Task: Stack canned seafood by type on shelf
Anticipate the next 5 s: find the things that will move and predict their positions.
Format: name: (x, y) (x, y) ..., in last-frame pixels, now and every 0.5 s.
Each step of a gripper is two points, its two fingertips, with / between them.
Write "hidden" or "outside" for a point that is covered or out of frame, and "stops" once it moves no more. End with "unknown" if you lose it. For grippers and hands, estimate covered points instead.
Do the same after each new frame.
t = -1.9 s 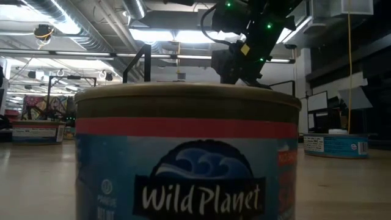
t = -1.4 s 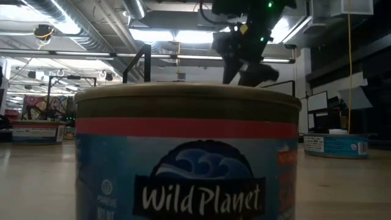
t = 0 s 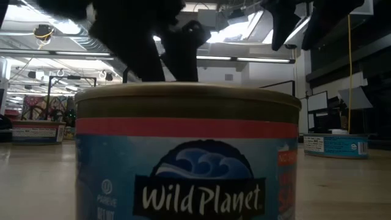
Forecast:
blue can with orange logo: hidden hidden hidden hidden hidden hidden hidden (279, 147) (286, 147) (291, 146) (294, 146)
robot's left gripper: (193, 95)/(161, 93) (192, 127)/(165, 139) (186, 131)/(173, 137) (183, 132)/(175, 136) (181, 133)/(178, 134) (183, 132)/(182, 132) (194, 130)/(194, 130) (210, 113)/(210, 113) (220, 110)/(220, 110) (227, 107)/(227, 107) (230, 106)/(230, 106)
robot's right gripper: (303, 46)/(274, 48) (297, 42)/(269, 45) (298, 41)/(269, 45) (298, 42)/(270, 45) (306, 25)/(277, 30) (285, 76)/(261, 69) (284, 93)/(254, 77) (264, 113)/(237, 90) (250, 127)/(231, 100) (248, 129)/(230, 103) (244, 132)/(232, 109)

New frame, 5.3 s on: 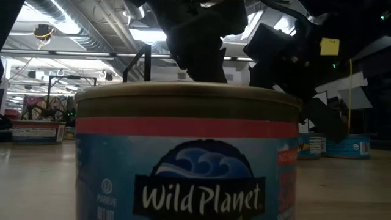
pale can with silver base: hidden hidden (236, 85) (234, 81) (232, 92) hidden hidden hidden hidden hidden hidden
robot's left gripper: (229, 103)/(229, 103) (217, 54)/(215, 49) (205, 8)/(203, 1) stops
robot's right gripper: (241, 128)/(235, 116) (236, 112)/(228, 100) (251, 82)/(242, 73) (238, 81)/(234, 74) (232, 94)/(229, 88) (233, 97)/(229, 90) (233, 98)/(229, 91) (232, 97)/(228, 90) (233, 100)/(227, 89) (234, 102)/(226, 91) (235, 102)/(225, 93)

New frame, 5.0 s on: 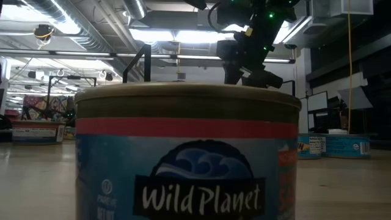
robot's left gripper: (204, 8)/(202, 2) (202, 5)/outside (155, 15)/(148, 6) (165, 25)/(157, 14) (106, 95)/(99, 95) (104, 106)/(99, 110) (103, 113)/(97, 118) (104, 115)/(101, 117) (107, 110)/(107, 110) (116, 105)/(116, 105) (122, 103)/(122, 103)
robot's right gripper: (235, 102)/(225, 93) (231, 85)/(223, 77) (262, 69)/(249, 65) (289, 67)/(268, 65) (247, 76)/(233, 74) (225, 57)/(214, 58) (215, 46)/(206, 49) (213, 45)/(205, 48) (195, 77)/(185, 69) (165, 105)/(157, 84) (155, 116)/(149, 90)

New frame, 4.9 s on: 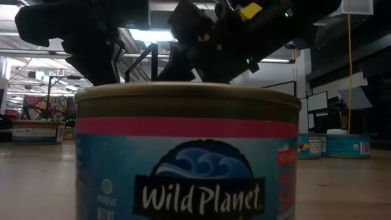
pink can: hidden hidden hidden hidden hidden (35, 147) (34, 147) (34, 147) (34, 147) (37, 147) (44, 143)
robot's left gripper: (120, 103)/(120, 103) (121, 102)/(121, 102) (121, 102)/(121, 102) (121, 102)/(121, 102) (122, 102)/(121, 102) (119, 103)/(115, 103) (53, 106)/(42, 97) (37, 103)/(19, 91) (39, 127)/(21, 123) (39, 138)/(29, 138) (40, 137)/(34, 139)
robot's right gripper: (156, 117)/(150, 91) (147, 102)/(144, 77) (145, 124)/(143, 94) (139, 120)/(139, 96) (136, 113)/(137, 99) (136, 111)/(136, 103) (136, 111)/(136, 103) (135, 119)/(137, 96) (133, 125)/(133, 96) stops

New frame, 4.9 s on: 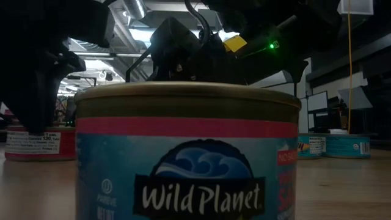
pink can: (44, 144) (45, 143) (56, 142) (65, 135) (75, 128) (75, 127) (85, 127) (95, 126) hidden hidden hidden
robot's left gripper: (39, 137)/(34, 138) (46, 136)/(32, 140) (57, 135)/(56, 135) (61, 128)/(61, 128) (88, 110)/(88, 110) (89, 107)/(89, 107) (99, 108)/(99, 108) (106, 109)/(106, 109) (119, 111)/(119, 111) (127, 101)/(127, 101) (138, 95)/(138, 95)
robot's right gripper: (133, 125)/(133, 97) (133, 125)/(133, 97) (133, 126)/(133, 97) (130, 126)/(130, 97) (127, 128)/(126, 98) (137, 126)/(135, 95) (140, 130)/(137, 97) (143, 133)/(141, 101) (143, 135)/(141, 103) stops

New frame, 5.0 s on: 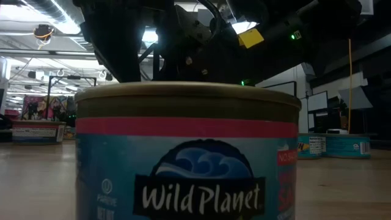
robot's left gripper: (138, 95)/(138, 95) (135, 94)/(135, 92) (127, 45)/(125, 32) (118, 46)/(115, 37) (123, 48)/(120, 41) (123, 48)/(121, 42) (124, 48)/(121, 42) (124, 48)/(121, 42) (124, 49)/(121, 42) (98, 63)/(93, 59) (102, 86)/(98, 86)
robot's right gripper: (141, 135)/(140, 104) (142, 126)/(142, 110) (169, 109)/(166, 93) (209, 83)/(203, 69) (215, 93)/(211, 82) (210, 105)/(207, 96) (206, 110)/(202, 99) (211, 111)/(206, 98) (218, 111)/(213, 97) (229, 113)/(223, 98) (250, 105)/(239, 88)

